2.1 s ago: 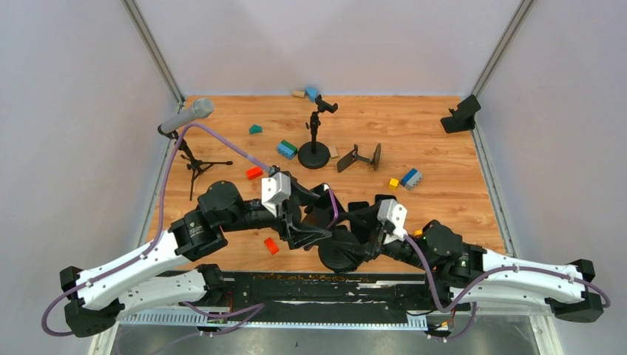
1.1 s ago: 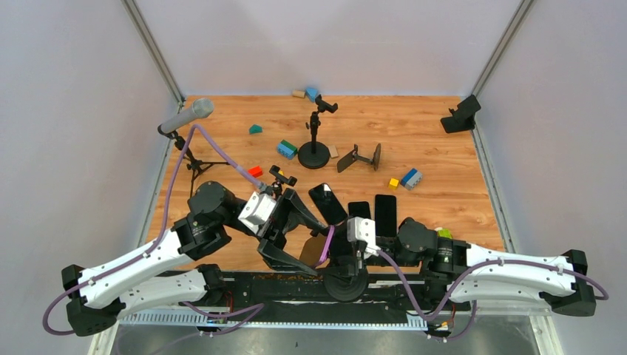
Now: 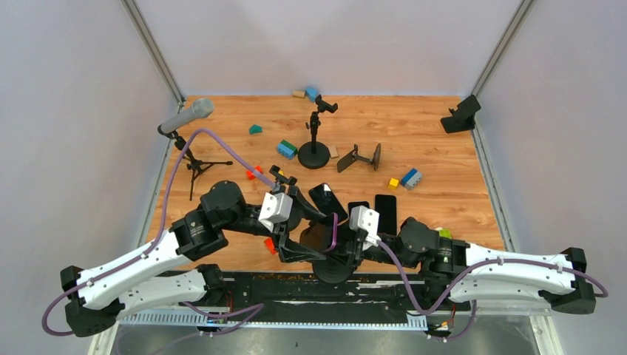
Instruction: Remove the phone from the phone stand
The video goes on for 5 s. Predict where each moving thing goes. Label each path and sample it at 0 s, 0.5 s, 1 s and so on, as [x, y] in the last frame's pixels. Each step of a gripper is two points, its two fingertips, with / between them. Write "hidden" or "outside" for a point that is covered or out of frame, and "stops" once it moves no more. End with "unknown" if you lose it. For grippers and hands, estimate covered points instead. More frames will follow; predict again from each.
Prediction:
dark phone with purple case: [324, 233] [339, 211] [338, 201] [335, 198] [324, 193] [317, 181] stops
black round-base phone stand: [336, 257] [333, 241] [337, 234] [341, 231] [351, 220] [353, 216] [355, 215] [357, 215] [360, 214] [368, 209] [404, 166]
robot's left gripper: [331, 223]/[325, 256] [342, 206]/[340, 237] [343, 196]/[345, 226] [342, 194]/[346, 223] [338, 207]/[341, 228] [339, 212]/[339, 212] [330, 205]/[330, 205] [330, 205]/[330, 205] [330, 213]/[330, 214] [313, 224]/[318, 228] [314, 230]/[322, 239]
robot's right gripper: [314, 245]/[316, 234] [322, 222]/[327, 213] [326, 211]/[331, 204] [330, 210]/[336, 204] [344, 204]/[350, 198] [349, 196]/[356, 192] [358, 193]/[366, 189] [359, 193]/[366, 190] [363, 192]/[370, 189] [369, 188]/[377, 185] [411, 134]/[419, 135]

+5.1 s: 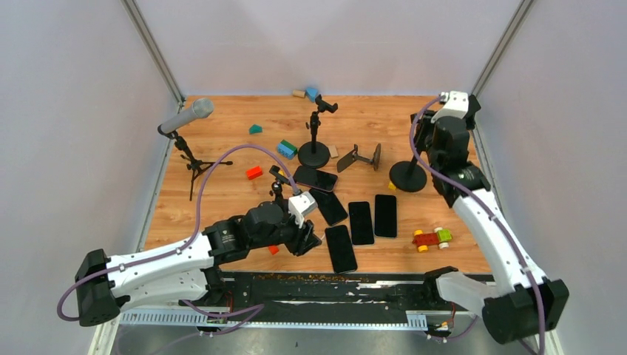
black round-base phone stand: [410, 158] [404, 135] [400, 131] stops
robot's left gripper: [313, 231]/[321, 241] [303, 236]/[310, 254] [290, 231]/[298, 253] [264, 213]/[279, 233] [242, 204]/[263, 222] [247, 206]/[268, 226] stops
robot's right gripper: [418, 127]/[427, 128] [409, 106]/[417, 107] [403, 101]/[428, 101] [341, 125]/[361, 106] [311, 191]/[323, 172] [308, 184]/[321, 164] [309, 186]/[323, 168] [308, 185]/[321, 168] [307, 186]/[321, 168] [307, 190]/[322, 172] [308, 189]/[320, 175]

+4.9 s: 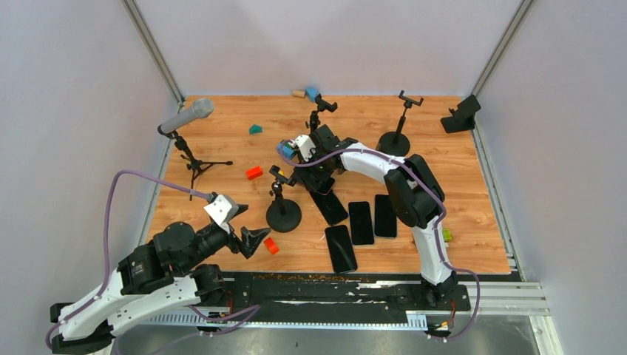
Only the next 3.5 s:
dark phone with purple case: [315, 180] [316, 182] [319, 185] [342, 194] [357, 177] [354, 175] stops
robot's right gripper: [308, 189]/[320, 175] [308, 190]/[319, 178] [313, 193]/[325, 180] [337, 202]/[351, 191] [350, 183]/[366, 175] [344, 183]/[363, 172] [349, 167]/[375, 157] [385, 193]/[416, 195]

